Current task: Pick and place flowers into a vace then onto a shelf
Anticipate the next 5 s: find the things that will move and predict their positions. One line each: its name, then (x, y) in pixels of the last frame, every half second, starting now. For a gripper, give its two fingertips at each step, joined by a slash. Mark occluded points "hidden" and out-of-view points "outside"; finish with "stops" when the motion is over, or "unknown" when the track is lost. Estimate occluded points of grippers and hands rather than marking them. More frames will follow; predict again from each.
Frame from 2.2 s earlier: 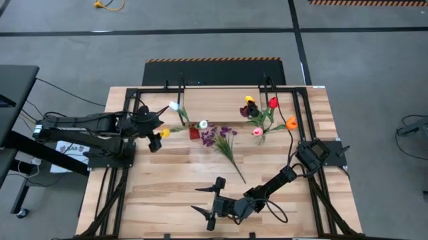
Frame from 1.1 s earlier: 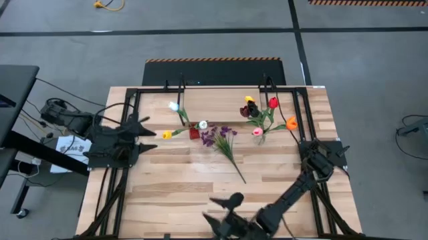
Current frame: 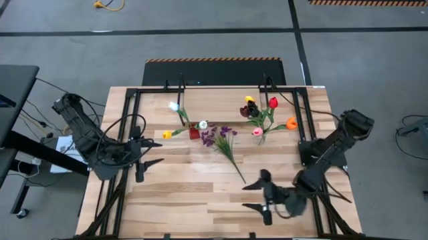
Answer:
purple flower bunch: (223, 146) (223, 146) (223, 146) (221, 151) (218, 164) (215, 177) (205, 179) (193, 178) (182, 178) (168, 170) (163, 163)
robot's left gripper: (163, 146)/(165, 158) (164, 146)/(166, 158) (164, 151)/(165, 164) (164, 151)/(165, 164) (164, 151)/(165, 164) (165, 153)/(165, 166) (164, 152)/(164, 165) (164, 138)/(166, 153) (180, 143)/(177, 158) (193, 151)/(190, 166) (194, 152)/(190, 168)
robot's right gripper: (240, 203)/(240, 189) (236, 175)/(242, 166) (232, 173)/(239, 164) (231, 174)/(237, 165) (234, 170)/(237, 166) (237, 179)/(237, 179) (237, 192)/(237, 191) (239, 174)/(239, 173) (208, 166)/(208, 166) (195, 160)/(195, 160) (194, 159)/(194, 158)

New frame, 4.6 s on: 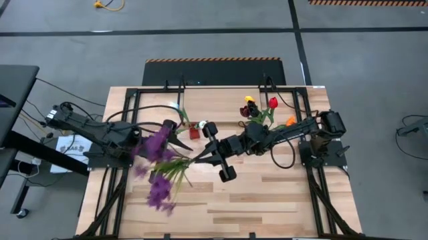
purple flower bunch: (165, 168) (163, 162) (160, 155) (152, 137) (140, 112) (144, 112) (154, 117) (165, 122) (175, 121) (181, 113) (182, 112)
robot's left gripper: (193, 150)/(189, 166) (194, 152)/(190, 168) (192, 154)/(192, 157) (185, 139)/(185, 140) (166, 108)/(166, 108) (169, 112)/(169, 112) (178, 122)/(178, 122) (187, 132)/(187, 132) (190, 135)/(190, 136) (193, 117)/(193, 117) (191, 115)/(191, 115)
robot's right gripper: (195, 160)/(195, 160) (194, 158)/(194, 158) (193, 159)/(193, 158) (187, 161)/(185, 153) (195, 167)/(194, 164) (225, 175)/(225, 175) (266, 202)/(266, 202) (255, 193)/(255, 193) (259, 184)/(259, 184) (258, 180)/(258, 180) (258, 180)/(258, 180)

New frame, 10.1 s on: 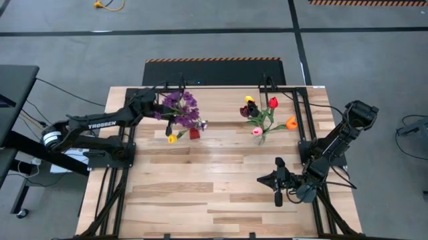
purple flower bunch: (182, 113) (181, 112) (182, 115) (183, 118) (185, 120) stops
robot's left gripper: (193, 116)/(193, 117) (192, 116)/(192, 117) (192, 117)/(191, 118) (191, 119)/(191, 121) (193, 118)/(191, 125) (192, 119)/(190, 127) (189, 119)/(187, 126) (184, 116)/(182, 124) (179, 118)/(178, 126) (175, 117)/(174, 124) (165, 112)/(165, 121)

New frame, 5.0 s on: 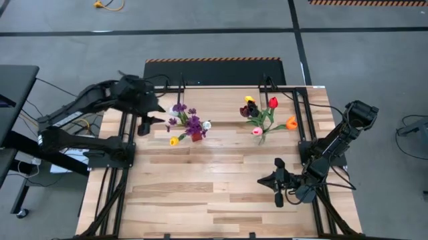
robot's left gripper: (165, 112)/(165, 121) (158, 137)/(156, 143) (165, 167)/(163, 171) (173, 164)/(173, 167) (176, 162)/(177, 165) (181, 166)/(182, 168) (177, 160)/(179, 162) (181, 160)/(183, 163) (181, 160)/(183, 163) (181, 156)/(183, 159) (183, 155)/(185, 157)

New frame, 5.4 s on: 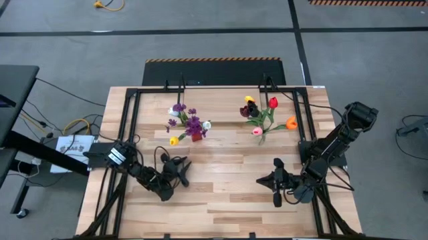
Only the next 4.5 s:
robot's left gripper: (187, 157)/(191, 161) (188, 154)/(193, 159) (189, 155)/(193, 161) (184, 148)/(193, 156) (186, 144)/(194, 152) (188, 146)/(196, 154) (195, 150)/(203, 159) (189, 147)/(199, 156) (174, 142)/(181, 152) (175, 141)/(182, 152)

